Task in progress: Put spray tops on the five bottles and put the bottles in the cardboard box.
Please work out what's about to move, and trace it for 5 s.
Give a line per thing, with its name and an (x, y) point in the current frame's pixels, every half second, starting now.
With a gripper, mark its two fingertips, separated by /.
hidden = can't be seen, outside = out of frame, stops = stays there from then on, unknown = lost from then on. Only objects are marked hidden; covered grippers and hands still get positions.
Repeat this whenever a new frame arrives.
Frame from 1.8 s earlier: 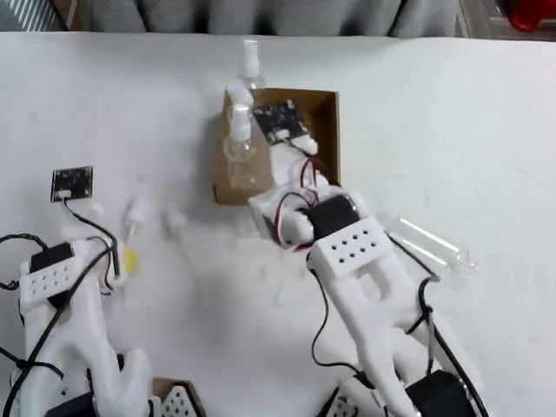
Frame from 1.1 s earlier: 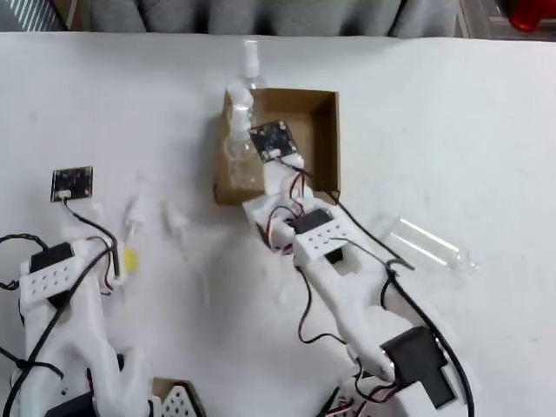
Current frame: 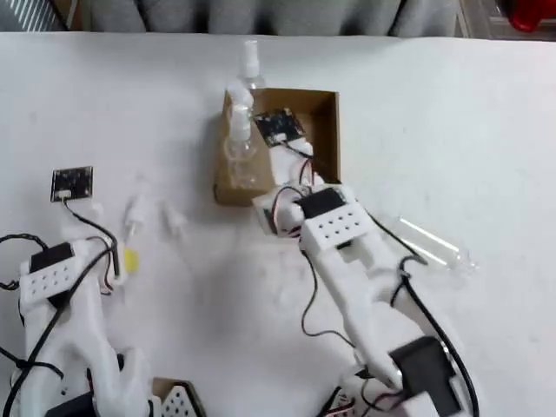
clear plastic bottle: (291, 242) (293, 242) (298, 245) (300, 247) (292, 243) (293, 243) (306, 254) (323, 270) (330, 276) (337, 282) (344, 276)
right gripper: (274, 228)/(314, 212) (270, 232)/(310, 214) (275, 247)/(313, 225) (295, 260)/(329, 236) (312, 247)/(350, 227) (301, 247)/(341, 228) (288, 264)/(325, 242) (312, 273)/(349, 253) (330, 266)/(370, 253) (347, 259)/(390, 254) (349, 264)/(392, 261)

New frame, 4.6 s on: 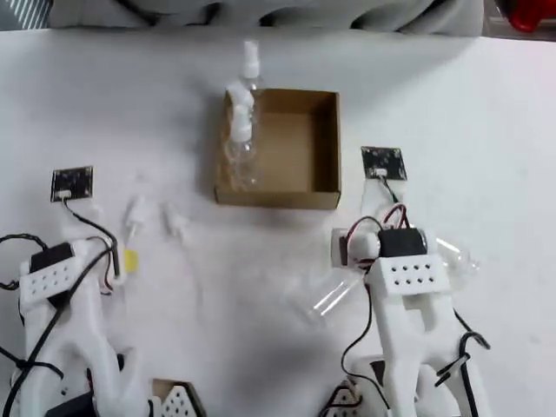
clear plastic bottle: (338, 283) (346, 274) (353, 264) (358, 259) (360, 256) (363, 253) (369, 253) (376, 254) (384, 255) stops
left gripper: (113, 261)/(131, 259) (113, 261)/(131, 259) (113, 261)/(131, 259) (113, 261)/(131, 259) (113, 261)/(131, 259) (113, 261)/(131, 259) (113, 261)/(131, 259) (113, 261)/(131, 259) (113, 261)/(131, 259) (121, 259)/(140, 258) (123, 259)/(142, 258)
right gripper: (351, 257)/(394, 254) (348, 265)/(392, 262) (345, 273)/(389, 271) (346, 275)/(389, 269) (351, 273)/(390, 259) (355, 272)/(392, 249) (364, 273)/(401, 247) (378, 278)/(414, 251) (391, 282)/(427, 255) stops

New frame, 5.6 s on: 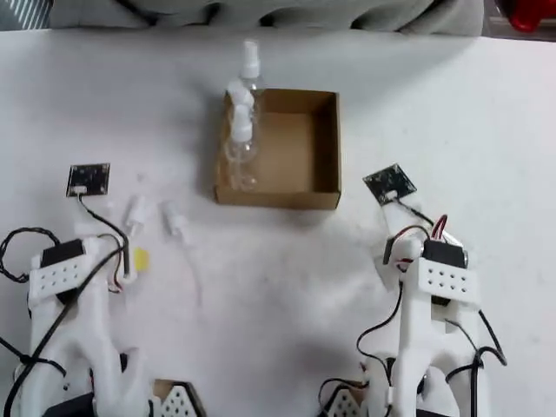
clear plastic bottle: (386, 255) (386, 255) (386, 255) (386, 255) (386, 255) (387, 257) (389, 259) (395, 255) (407, 227) (369, 203) (365, 172)
left gripper: (123, 259)/(142, 258) (127, 260)/(146, 260) (129, 261)/(149, 261) (129, 261)/(149, 261) (129, 261)/(149, 261) (129, 261)/(149, 261) (129, 261)/(149, 261) (129, 261)/(149, 261) (130, 261)/(149, 261) stops
right gripper: (391, 283)/(428, 262) (386, 284)/(423, 260) (380, 285)/(417, 259) (375, 283)/(412, 253) (370, 283)/(411, 252) (371, 282)/(412, 252) (373, 286)/(412, 255) (377, 275)/(415, 249) (387, 232)/(428, 220) (351, 190)/(394, 186) (347, 170)/(389, 161)

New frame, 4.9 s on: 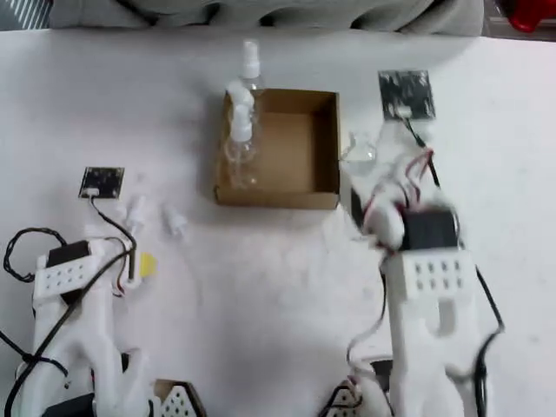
clear plastic bottle: (362, 175) (377, 159) (391, 165) (380, 186) (368, 193) (367, 193) (366, 194) (366, 195) (366, 195) (331, 190) (296, 184)
white spray top with tube: (183, 242) (183, 242) (183, 242) (183, 242) (183, 242) (183, 242) (181, 242) (178, 242) (175, 242) (166, 243) (156, 244)
left gripper: (130, 262)/(152, 264) (129, 262)/(154, 264) (129, 262)/(155, 264) (125, 260)/(154, 260) (131, 245)/(167, 242) (143, 224)/(189, 215) (150, 220)/(191, 212) (154, 220)/(188, 214) (159, 221)/(185, 216) (155, 223)/(178, 221) (152, 225)/(170, 225)
right gripper: (346, 176)/(387, 166) (354, 145)/(400, 142) (366, 145)/(415, 147) (357, 170)/(402, 175) (346, 181)/(388, 186) (345, 181)/(387, 185) (345, 181)/(386, 186) (344, 182)/(385, 187) (344, 183)/(385, 189) (307, 182)/(351, 182) (270, 180)/(316, 176)

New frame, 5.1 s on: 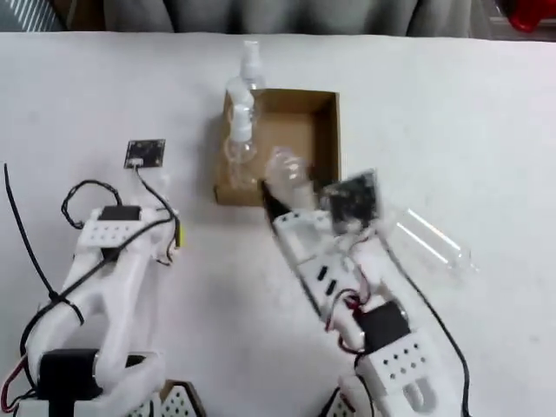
clear plastic bottle: (289, 182) (260, 213) (232, 243) (228, 249) (230, 249) (233, 249) (236, 248) (239, 246) stops
white spray top with tube: (155, 244) (149, 214) (144, 183) (140, 159) (135, 136) (130, 113) (141, 127) (152, 140) (168, 157) (188, 175) (208, 193)
left gripper: (151, 226)/(169, 226) (143, 200)/(163, 200) (135, 174)/(157, 174) (125, 149)/(153, 143) (114, 124)/(149, 112) (103, 100)/(144, 81) (116, 113)/(154, 96) (129, 126)/(164, 111) (146, 142)/(180, 131) (168, 161)/(201, 155) (189, 180)/(223, 178)
right gripper: (262, 180)/(309, 175) (232, 216)/(273, 198) (201, 252)/(237, 221) (197, 258)/(232, 226) (199, 257)/(234, 225) (202, 255)/(237, 225) (204, 253)/(240, 223) (207, 250)/(243, 221) stops

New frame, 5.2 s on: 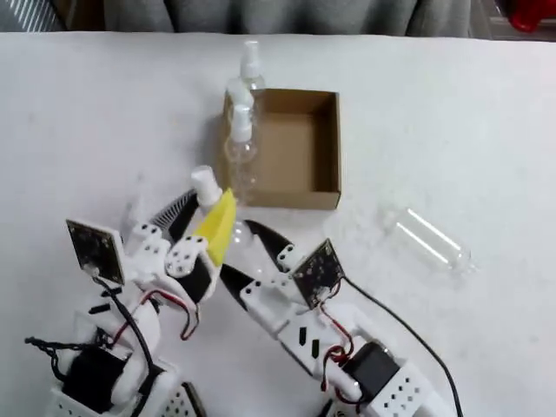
clear plastic bottle: (241, 245) (240, 246) (240, 246) (242, 245) (244, 243) (246, 242) (254, 228) (260, 218) stops
white spray top with tube: (216, 201) (221, 215) (224, 219) (225, 218) (227, 216) (228, 214) (243, 203) (253, 196) (248, 201) (249, 201) (257, 201)
left gripper: (197, 188)/(231, 188) (205, 202)/(238, 205) (209, 206)/(240, 211) (198, 201)/(236, 207) (184, 195)/(231, 203) (170, 189)/(225, 198) (167, 176)/(220, 183) (165, 167)/(215, 170) (170, 165)/(220, 167) (194, 162)/(242, 166) (192, 174)/(241, 182)
right gripper: (208, 248)/(244, 220) (208, 251)/(244, 222) (209, 250)/(246, 222) (211, 248)/(247, 220) (212, 246)/(249, 219) (214, 244)/(251, 217) (224, 229)/(264, 203) (232, 219)/(273, 194) (227, 225)/(267, 200) (228, 225)/(268, 199) (231, 224)/(271, 197)

